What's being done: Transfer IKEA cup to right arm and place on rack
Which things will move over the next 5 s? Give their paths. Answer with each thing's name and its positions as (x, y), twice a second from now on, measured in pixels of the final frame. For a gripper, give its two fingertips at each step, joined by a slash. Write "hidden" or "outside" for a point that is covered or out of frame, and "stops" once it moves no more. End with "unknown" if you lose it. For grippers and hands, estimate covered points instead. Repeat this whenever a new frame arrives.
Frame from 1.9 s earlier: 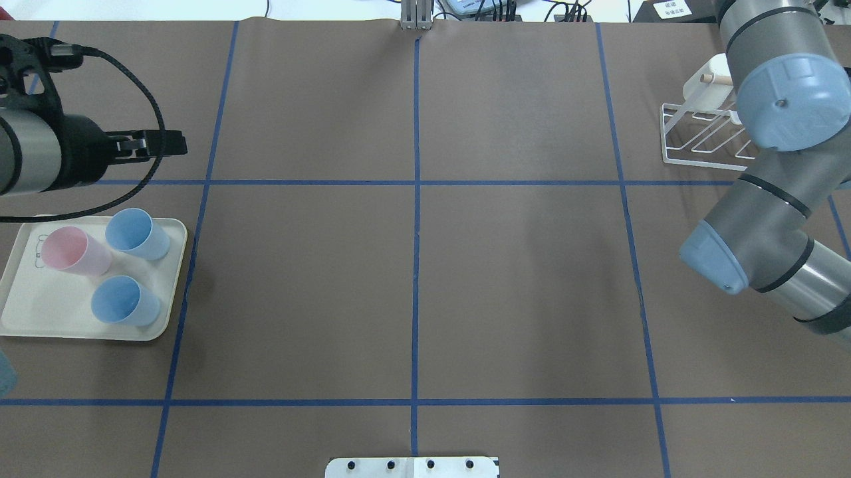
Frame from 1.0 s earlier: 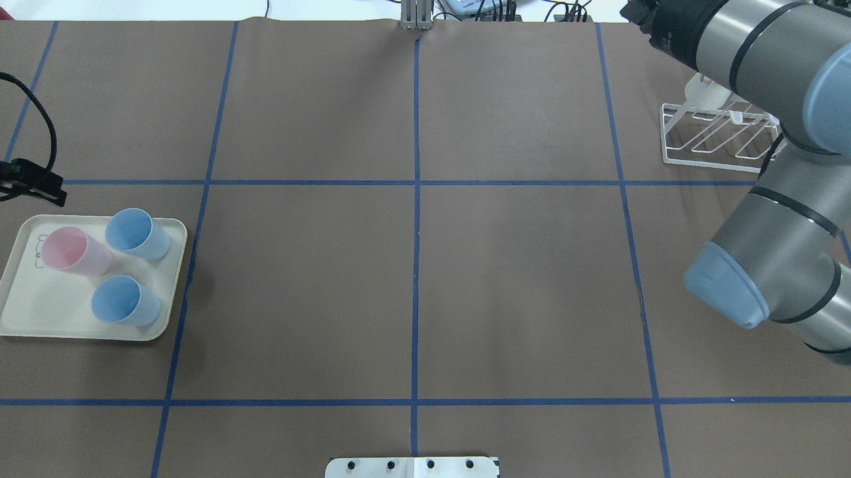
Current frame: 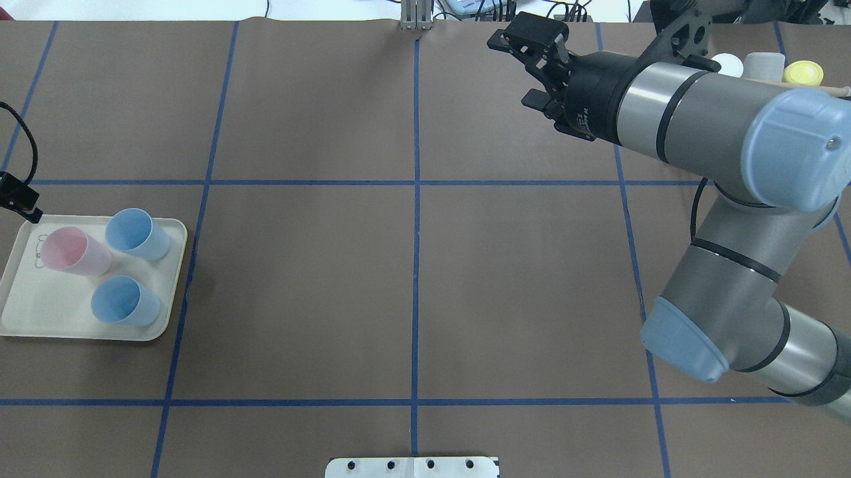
pink cup: (76, 251) (76, 251) (76, 251) (76, 251) (76, 251) (58, 233) (13, 189) (4, 106) (80, 67) (186, 60) (259, 60)
robot's left gripper: outside/(37, 219) outside/(38, 222) outside/(52, 230) (16, 238)/(67, 241) (28, 250)/(72, 253) (41, 247)/(44, 247) outside outside (42, 74)/(43, 72) (179, 90)/(179, 89) (244, 82)/(244, 80)
robot's right gripper: (494, 42)/(525, 95) (489, 49)/(520, 101) (486, 53)/(518, 104) (488, 56)/(520, 106) (489, 57)/(521, 107) (486, 60)/(518, 110) (481, 63)/(514, 112) (470, 74)/(503, 122) (462, 80)/(494, 129) (449, 79)/(472, 136) (444, 60)/(458, 123)

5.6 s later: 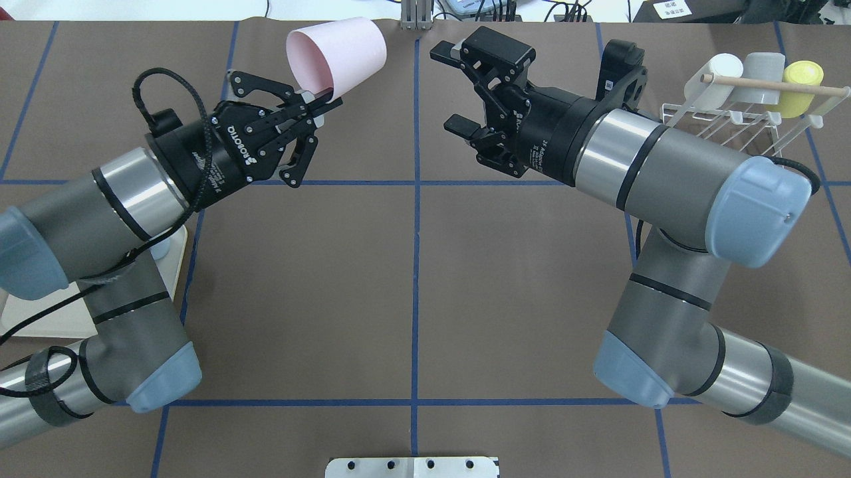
pink cup: (336, 57) (380, 72) (404, 89) (412, 97) (418, 103) (427, 100) (480, 83) (534, 66) (627, 40) (764, 53) (843, 98)
robot's left gripper: (338, 95)/(337, 93) (382, 111)/(381, 110) (401, 128)/(400, 126) (413, 136)/(412, 134) (416, 142)/(415, 140) (414, 161)/(402, 119) (392, 182)/(377, 118) (328, 189)/(333, 152) (287, 168)/(310, 137) (245, 158)/(288, 135) (207, 161)/(260, 145)
robot's right gripper: (435, 52)/(448, 118) (423, 48)/(436, 115) (419, 48)/(432, 116) (416, 53)/(429, 120) (413, 63)/(423, 113) (422, 54)/(429, 103) (461, 34)/(471, 78) (522, 36)/(545, 64) (609, 10)/(642, 31) (743, 25)/(788, 35) (834, 69)/outside

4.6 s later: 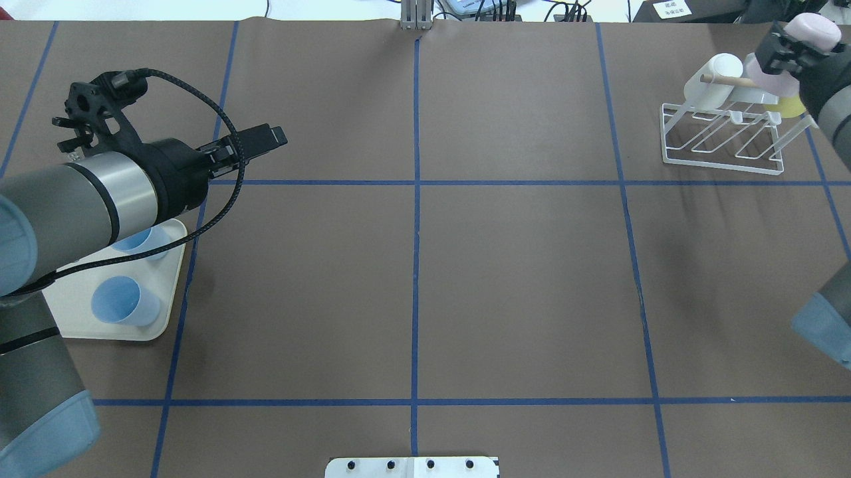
pink cup: (793, 56) (848, 105) (850, 108) (850, 100) (850, 99) (846, 102) (838, 109) (839, 114) (839, 116) (824, 125) (809, 135)
robot's left gripper: (235, 158)/(281, 136) (199, 161)/(253, 145) (179, 159)/(236, 145) (174, 161)/(232, 148) (174, 166)/(231, 153) stops
robot's right gripper: (770, 31)/(817, 39) (841, 79)/outside outside (847, 77)/outside (844, 76)/outside (833, 83)/outside (821, 92)/outside (823, 99)/outside (823, 100)/outside (814, 98)/outside (812, 97)/outside

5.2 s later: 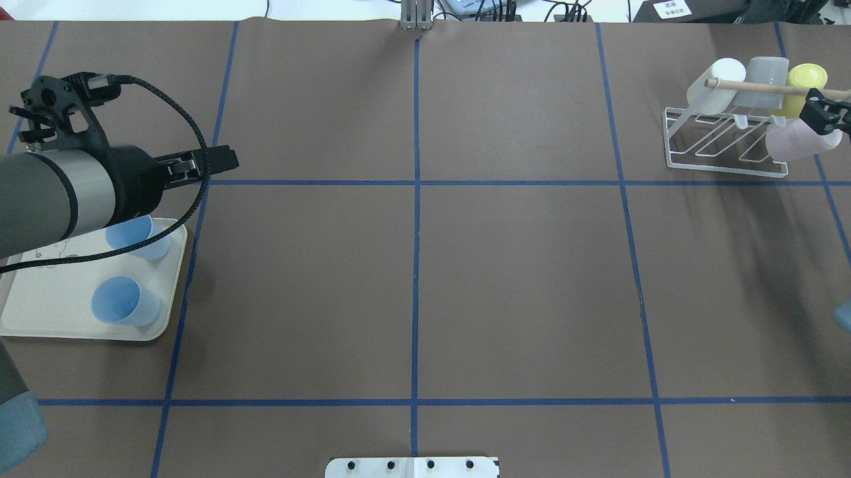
light blue cup: (125, 301) (125, 301) (125, 301) (125, 301) (125, 301) (125, 301) (125, 301) (125, 301) (126, 304) (106, 296) (36, 259)
robot's left gripper: (175, 173)/(231, 159) (144, 161)/(202, 147) (70, 147)/(134, 142) (27, 180)/(92, 180) (23, 223)/(86, 215) (64, 271)/(120, 261) (57, 297)/(113, 287) (64, 308)/(118, 299) (83, 314)/(116, 309) (92, 308)/(94, 308) (2, 263)/(4, 263)
robot's right gripper: (812, 92)/outside (829, 64)/outside (821, 21)/outside (722, 9)/(768, 30) (608, 28)/(644, 66) (544, 50)/(578, 93) (515, 71)/(551, 111) stops

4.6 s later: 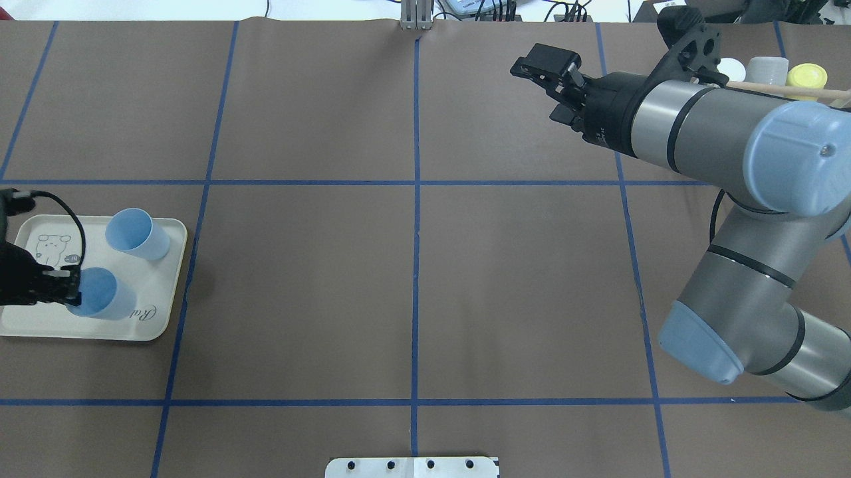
light blue cup: (100, 293) (38, 246) (92, 174) (159, 100) (219, 72) (302, 109) (365, 130) (395, 133) (407, 133) (419, 133) (429, 139)
robot's left gripper: (78, 300)/(80, 300) outside (44, 196)/(46, 195) (135, 120)/(136, 118) (212, 104)/(212, 101) (302, 143)/(302, 140) (364, 165)/(363, 162) (400, 163)/(399, 160) (410, 159)/(409, 157) (418, 164)/(417, 161) (426, 170)/(426, 167)
robot's right gripper: (516, 69)/(552, 111) (517, 71)/(553, 112) (508, 82)/(545, 123) (476, 82)/(506, 131) (460, 74)/(479, 133) (453, 77)/(466, 136) (448, 83)/(462, 142) (445, 90)/(459, 148) (433, 93)/(449, 150) stops

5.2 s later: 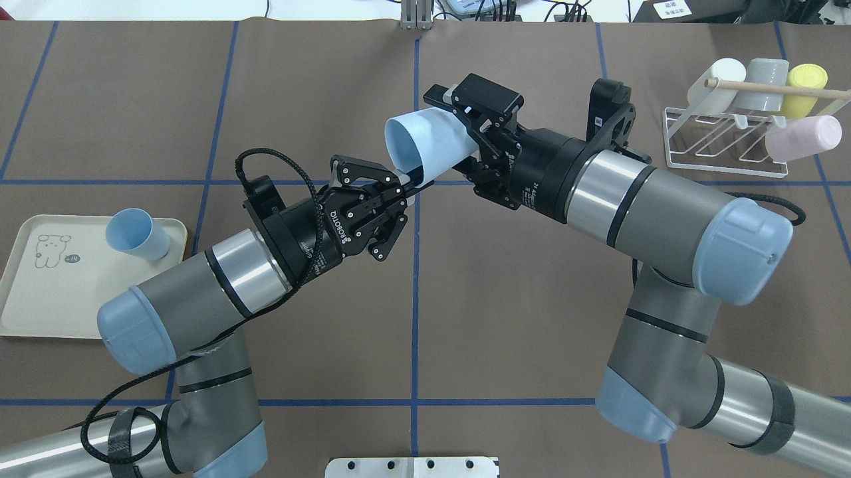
light blue cup: (432, 142) (436, 147) (444, 139) (508, 117) (623, 106) (738, 96) (813, 117) (833, 127) (794, 101) (789, 96) (786, 97)
robot's left gripper: (429, 174)/(428, 171) (437, 179)/(435, 174) (434, 204)/(424, 157) (422, 213)/(414, 159) (397, 219)/(410, 184) (361, 215)/(395, 192) (290, 200)/(343, 186) (189, 181)/(247, 174) (165, 180)/(223, 175) stops
robot's right gripper: (429, 95)/(445, 152) (428, 99)/(441, 148) (430, 97)/(442, 140) (501, 53)/(511, 94) (628, 45)/(646, 72) (727, 59)/(761, 74) (798, 95)/(848, 97) (812, 110)/outside (774, 80)/(825, 77) (770, 76)/(819, 75) (770, 79)/(818, 78)

